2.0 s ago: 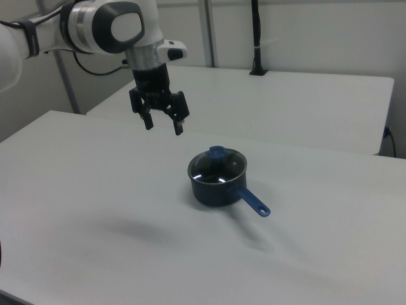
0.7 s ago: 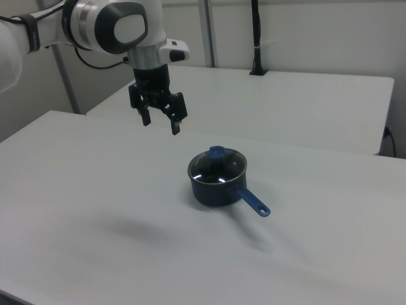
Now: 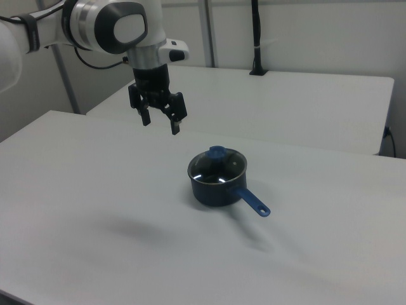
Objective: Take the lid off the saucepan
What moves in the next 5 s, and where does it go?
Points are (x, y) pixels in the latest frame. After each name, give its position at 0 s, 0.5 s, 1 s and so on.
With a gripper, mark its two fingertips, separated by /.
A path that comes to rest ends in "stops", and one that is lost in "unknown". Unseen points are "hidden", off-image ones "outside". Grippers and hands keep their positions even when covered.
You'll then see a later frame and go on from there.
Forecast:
gripper: (176, 133)/(150, 125) (175, 129)/(149, 120) (169, 132)/(142, 125) (159, 137)/(134, 130) (160, 137)/(136, 130) (202, 130)/(178, 122) (215, 132)/(192, 125) (222, 146)/(206, 133) (232, 152)/(212, 144) (232, 150)/(210, 144) (228, 158)/(206, 152)

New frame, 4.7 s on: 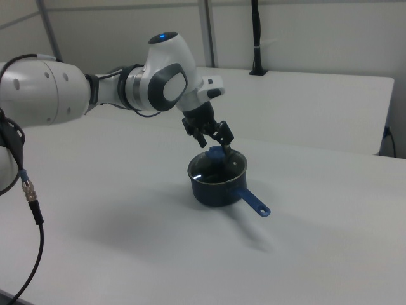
glass lid with blue knob: (217, 166) (217, 166) (217, 166) (217, 166) (217, 166) (217, 166) (216, 165) (214, 164) (209, 159) (203, 155) (191, 155)
gripper: (229, 152)/(206, 147) (229, 158)/(207, 153) (228, 158)/(209, 154) (229, 154)/(213, 150) (230, 153)/(212, 150) (229, 153)/(209, 151) (228, 154)/(210, 152) (226, 155)/(211, 153) (226, 152)/(211, 150) (226, 141)/(211, 139) (201, 141)/(185, 140)

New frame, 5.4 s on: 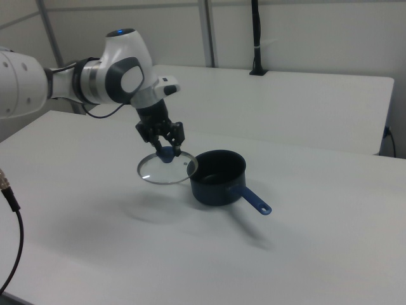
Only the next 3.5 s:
glass lid with blue knob: (167, 166) (158, 176) (148, 186) (145, 192) (146, 196) (147, 200) stops
gripper: (180, 155)/(164, 153) (161, 168)/(145, 167) (157, 176)/(141, 175) (155, 184)/(140, 182) (156, 188)/(141, 186) (156, 189)/(141, 188) (160, 179)/(137, 177) (158, 148)/(134, 144)

